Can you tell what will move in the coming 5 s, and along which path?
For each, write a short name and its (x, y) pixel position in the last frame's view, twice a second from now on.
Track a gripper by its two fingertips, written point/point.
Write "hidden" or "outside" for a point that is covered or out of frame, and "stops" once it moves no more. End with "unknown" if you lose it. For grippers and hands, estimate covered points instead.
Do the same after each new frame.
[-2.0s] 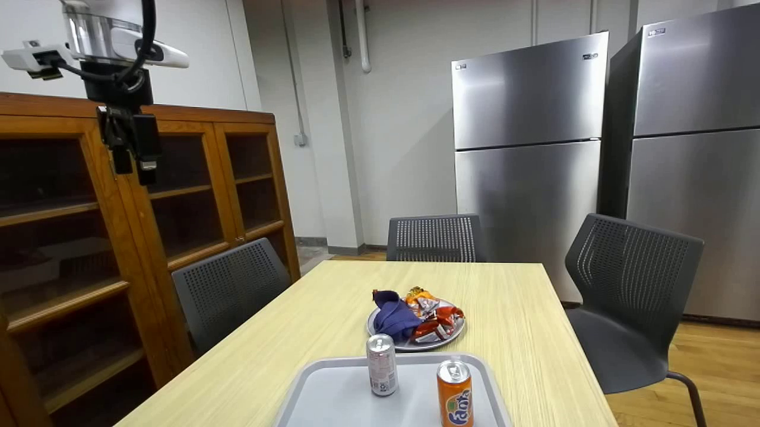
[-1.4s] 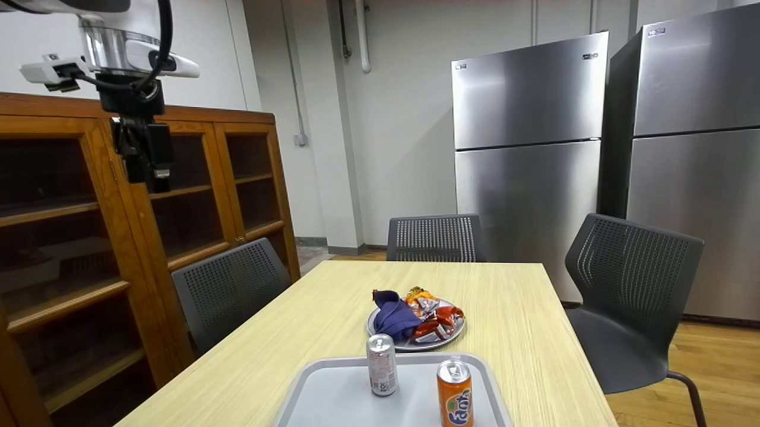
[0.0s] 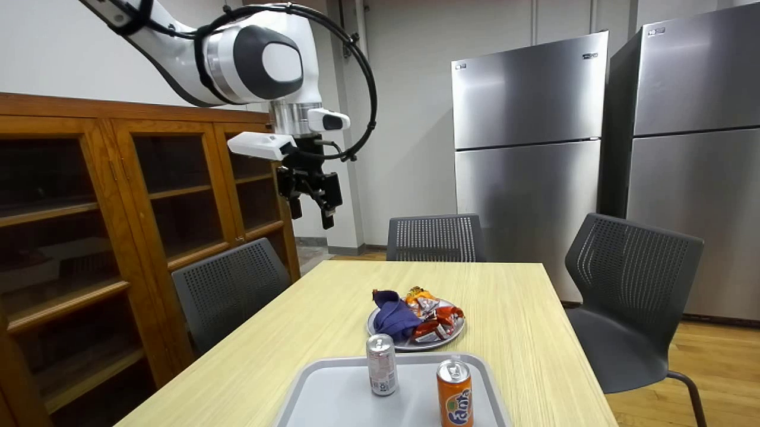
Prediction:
gripper: (329, 227)/(299, 219) (356, 233)/(321, 229) (356, 233)/(322, 228) (358, 233)/(324, 229) (372, 256)/(337, 257) (383, 275)/(349, 277) (392, 285)/(359, 287) (397, 297)/(365, 299) (401, 304)/(370, 307) (404, 309)/(374, 313) (409, 314)/(379, 318)

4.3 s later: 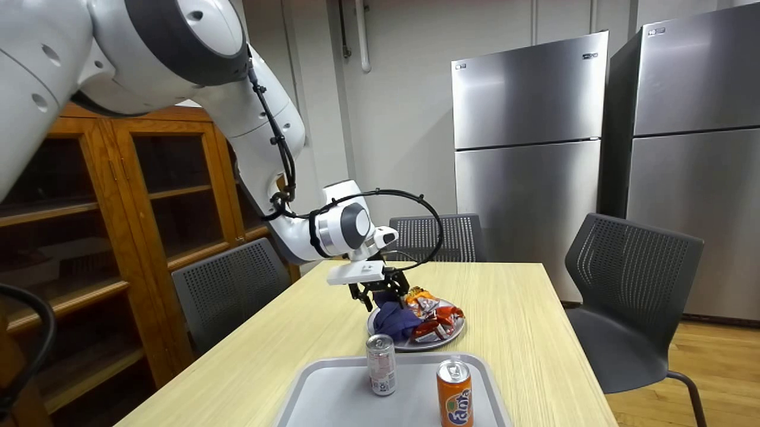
dark blue cloth: (395, 318) (395, 318) (395, 319) (395, 320) (393, 321) (390, 314) (386, 307) (372, 304) (338, 308) (303, 313) (281, 320)
gripper: (403, 306)/(372, 310) (407, 312)/(377, 316) (410, 315)/(380, 320) (406, 319)/(386, 322) (401, 322)/(397, 322) (402, 319)/(399, 319) (402, 298)/(398, 299) (387, 284)/(384, 285) (357, 280)/(353, 281) (321, 288)/(317, 289) (294, 301)/(290, 301)

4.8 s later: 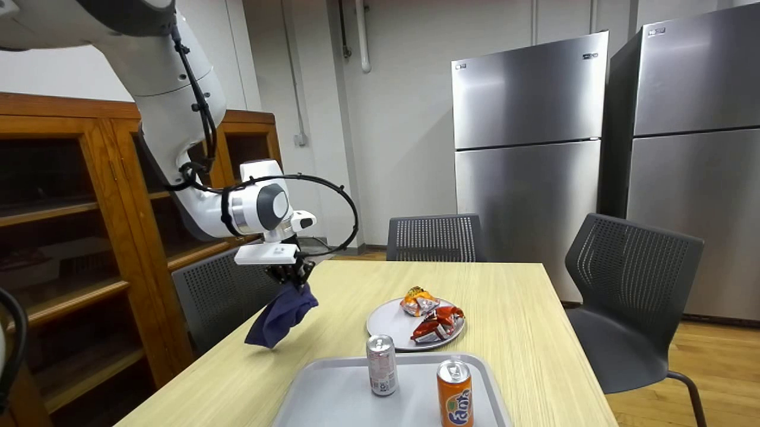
dark blue cloth: (283, 316) (278, 328) (275, 339) stops
gripper: (301, 295)/(297, 295) (292, 313)/(288, 313) (292, 323)/(288, 323) (298, 314)/(276, 315) (308, 292)/(276, 294) (326, 282)/(295, 282) (353, 279)/(323, 276) (364, 278)/(334, 274) (365, 279)/(336, 275) (390, 276)/(361, 273) (403, 279)/(375, 275)

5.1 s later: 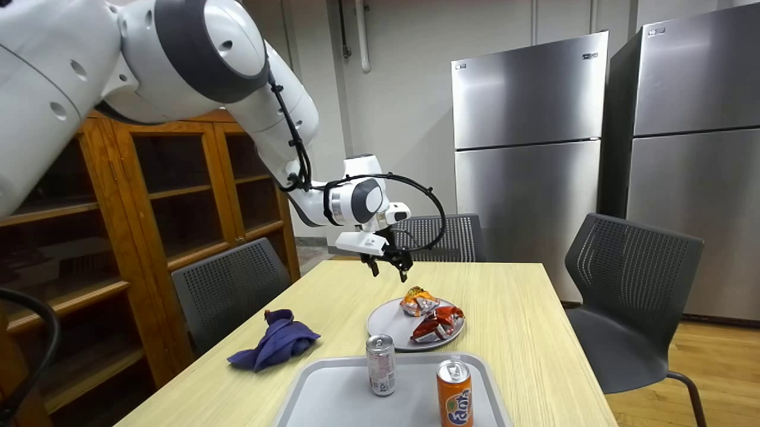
orange snack bag: (419, 302) (419, 302) (419, 302) (419, 302) (419, 302) (415, 300) (412, 298) (412, 287) (405, 280) (389, 285) (373, 290)
gripper: (405, 280)/(378, 276) (413, 283)/(387, 279) (417, 286)/(392, 281) (418, 290)/(393, 285) (417, 290)/(396, 286) (411, 291)/(404, 289) (409, 289)/(409, 289) (410, 275)/(410, 275) (408, 269)/(408, 269) (396, 272)/(396, 272) (373, 280)/(372, 280)

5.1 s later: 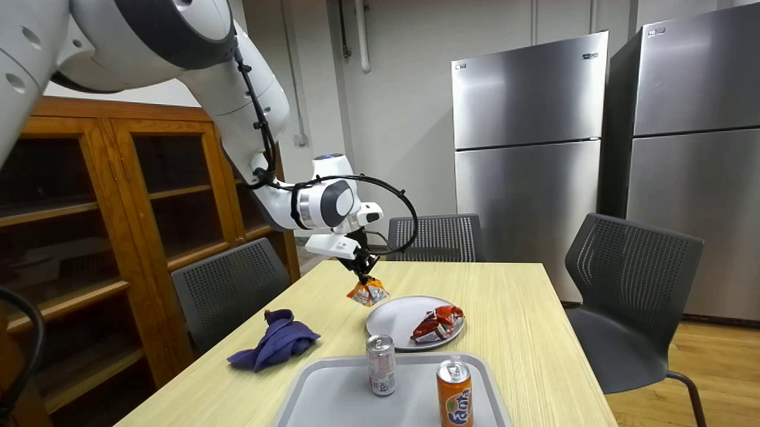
orange snack bag: (368, 292) (350, 301) (339, 311) (339, 319) (339, 328) stops
gripper: (365, 282)/(365, 282) (344, 293)/(343, 292) (338, 301)/(338, 301) (340, 310)/(335, 309) (351, 294)/(329, 292) (372, 279)/(343, 277) (394, 276)/(364, 272) (393, 277)/(363, 274) (393, 277)/(364, 274) (407, 268)/(377, 265) (433, 266)/(402, 261)

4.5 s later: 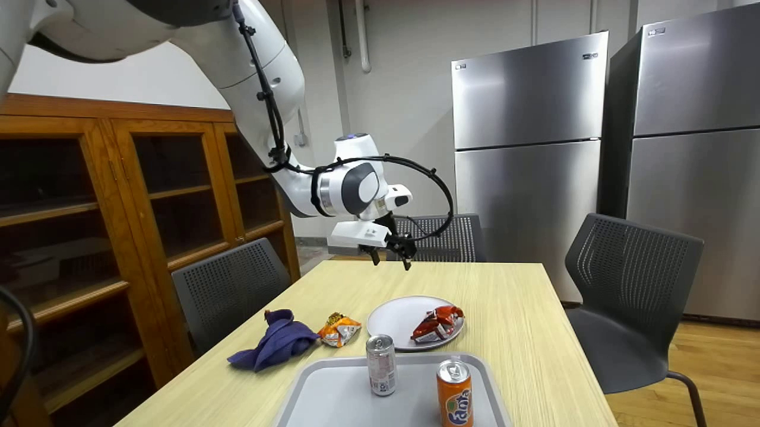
red snack bag: (438, 325) (438, 325) (438, 325) (438, 325) (438, 325) (438, 325) (438, 324) (437, 323) (436, 319) (436, 287) (452, 270)
gripper: (408, 267)/(379, 264) (434, 266)/(404, 261) (444, 281)/(414, 274) (449, 291)/(419, 283) (452, 303)/(422, 294) (451, 311)/(421, 302) (450, 314)/(422, 306) (442, 314)/(432, 311) (437, 310)/(437, 310) (436, 278)/(436, 278) (453, 259)/(453, 259)

